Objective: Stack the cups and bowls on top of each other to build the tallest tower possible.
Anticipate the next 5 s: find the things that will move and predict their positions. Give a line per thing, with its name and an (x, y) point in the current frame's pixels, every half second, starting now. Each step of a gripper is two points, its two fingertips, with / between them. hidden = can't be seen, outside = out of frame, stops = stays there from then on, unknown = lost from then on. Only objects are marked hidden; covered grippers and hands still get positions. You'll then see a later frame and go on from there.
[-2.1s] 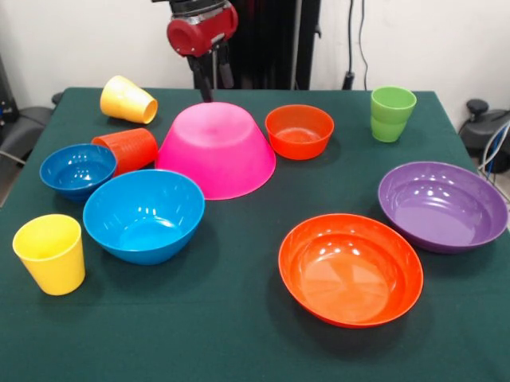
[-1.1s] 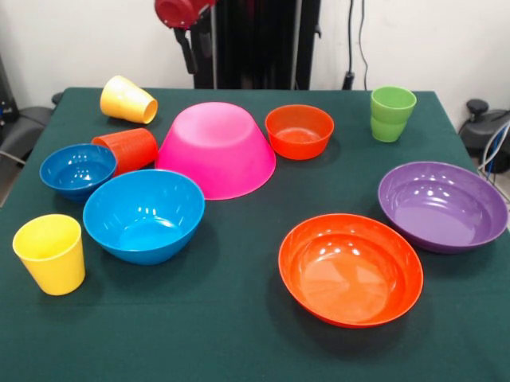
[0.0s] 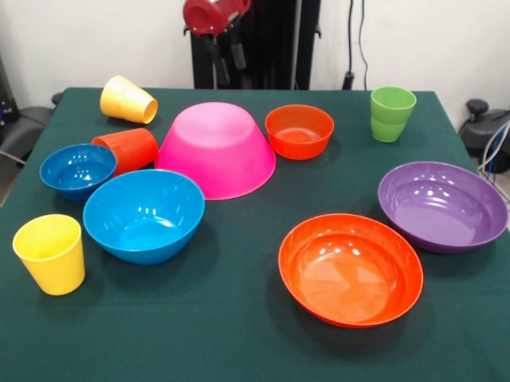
large pink bowl: (215, 151) (215, 151) (215, 151) (215, 151) (215, 151) (209, 148) (205, 146) stops
robot gripper: (226, 82)/(241, 67) (252, 110)/(270, 94) (272, 127)/(293, 112) (278, 139)/(302, 126) (268, 154)/(289, 142) (257, 158)/(276, 145) (254, 159)/(272, 144) (252, 158)/(270, 143) (262, 154)/(283, 141) (268, 142)/(282, 127) (266, 134)/(277, 117)

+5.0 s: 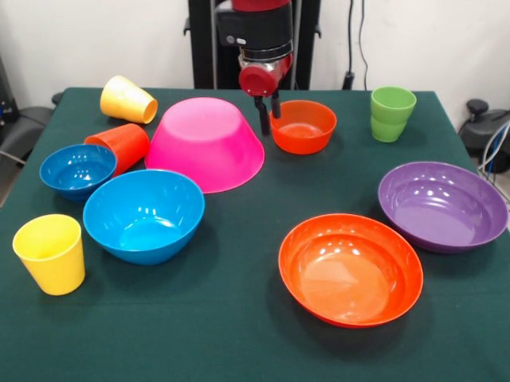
small orange bowl: (303, 127) (303, 127) (303, 127) (302, 127) (303, 127) (306, 128) (311, 127) (315, 126) (318, 126) (320, 126) (327, 126)
robot gripper: (266, 134)/(277, 117) (265, 134)/(275, 117) (263, 138)/(274, 121) (258, 143)/(271, 126) (256, 144)/(269, 127) (258, 142)/(272, 125) (263, 139)/(277, 122) (267, 136)/(281, 119) (271, 135)/(284, 118) (273, 135)/(287, 118) (282, 134)/(294, 116)

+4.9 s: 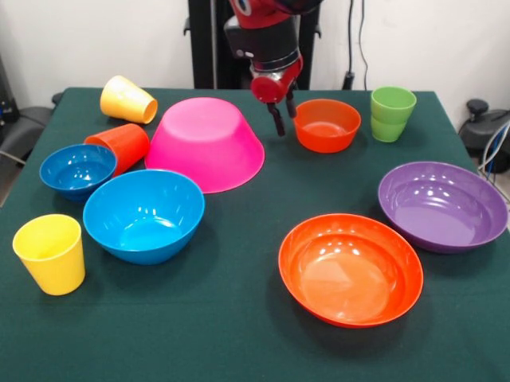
robot gripper: (281, 135)/(293, 116) (286, 133)/(296, 114) (293, 125)/(301, 104) (296, 125)/(305, 105) (292, 129)/(304, 110) (292, 131)/(307, 112) (292, 131)/(309, 112) (290, 132)/(309, 112) (289, 132)/(308, 113) (281, 133)/(300, 115) (278, 136)/(298, 118)

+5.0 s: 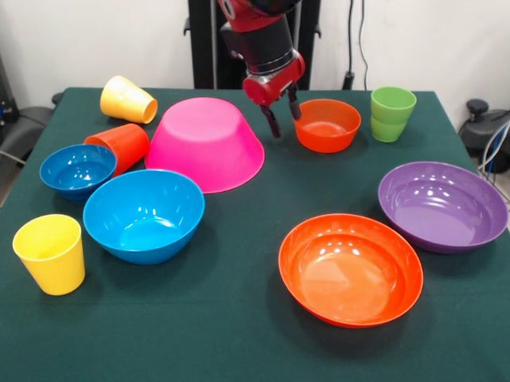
small orange bowl: (328, 126) (321, 121) (310, 118) (309, 118) (310, 114) (312, 102) (299, 96) (283, 85) (259, 59) (222, 42) (188, 58)
robot gripper: (277, 136)/(298, 118) (274, 140)/(297, 123) (273, 143)/(297, 128) (279, 144)/(302, 127) (290, 137)/(307, 122) (292, 121)/(298, 113) (281, 116)/(286, 107) (266, 102)/(271, 93) (241, 73)/(246, 64) (201, 55)/(207, 44) (164, 71)/(171, 59)

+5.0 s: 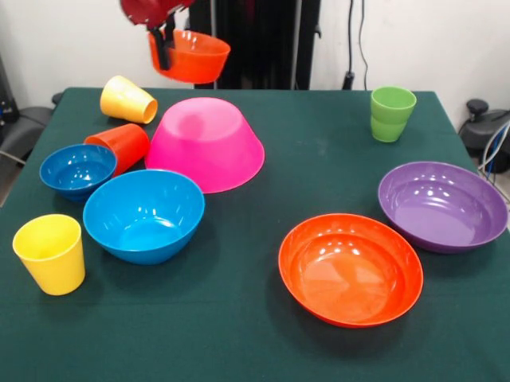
small orange bowl: (189, 56) (183, 72) (198, 76) (206, 80) (205, 85) (203, 89) (203, 92) (204, 95) (201, 96) (196, 96) (191, 98)
robot gripper: (165, 68)/(172, 56) (161, 87)/(167, 75) (178, 95)/(184, 83) (187, 102)/(193, 91) (188, 109)/(193, 98) (184, 114)/(190, 103) (185, 117)/(190, 106) (185, 120)/(190, 109) (183, 121)/(188, 110) (177, 122)/(182, 111) (172, 124)/(178, 110)

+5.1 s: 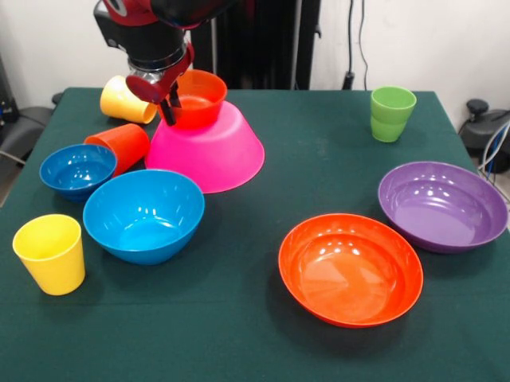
robot gripper: (171, 124)/(178, 109) (166, 131)/(183, 108) (166, 133)/(184, 107) (164, 131)/(183, 107) (153, 113)/(172, 87) (148, 92)/(165, 63) (134, 91)/(152, 62) (121, 105)/(142, 75) (135, 121)/(161, 91) (139, 148)/(172, 120) (138, 163)/(175, 137)

